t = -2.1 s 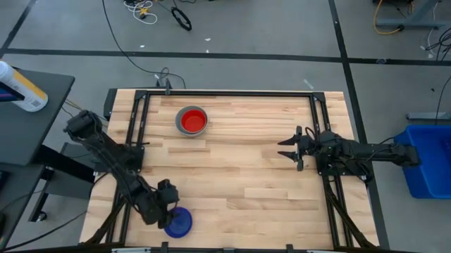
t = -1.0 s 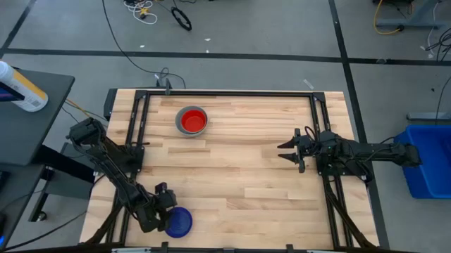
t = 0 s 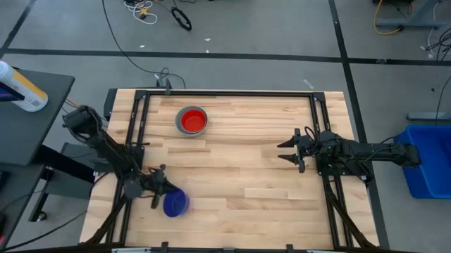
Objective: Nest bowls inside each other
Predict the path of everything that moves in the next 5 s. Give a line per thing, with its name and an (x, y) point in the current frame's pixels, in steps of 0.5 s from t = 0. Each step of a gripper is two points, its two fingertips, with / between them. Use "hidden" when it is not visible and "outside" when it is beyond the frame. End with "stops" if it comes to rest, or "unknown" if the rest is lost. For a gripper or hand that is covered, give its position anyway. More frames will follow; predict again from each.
blue bowl: (176, 202) (173, 196) (169, 190) (167, 182) (176, 162) (183, 144) (192, 125) (192, 114) (189, 117) (193, 119) (193, 119)
robot's left gripper: (179, 191)/(179, 191) (177, 185)/(177, 185) (169, 175)/(169, 175) (169, 167)/(169, 167) (177, 148)/(177, 148) (180, 133)/(180, 133) (191, 113)/(191, 113) (188, 104)/(188, 104) (185, 107)/(185, 107) (189, 111)/(189, 111) (189, 110)/(191, 112)

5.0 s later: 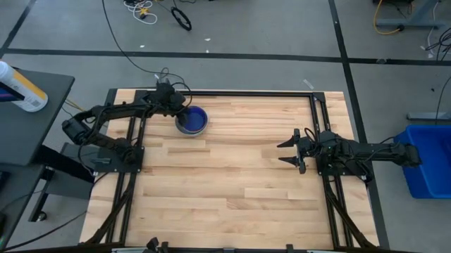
robot's left gripper: (189, 110)/(191, 112) (189, 101)/(194, 109) (177, 107)/(177, 119) (172, 135)/(168, 147) (173, 149)/(165, 161) (176, 153)/(170, 165) (175, 157)/(169, 169) (174, 161)/(166, 173) stops

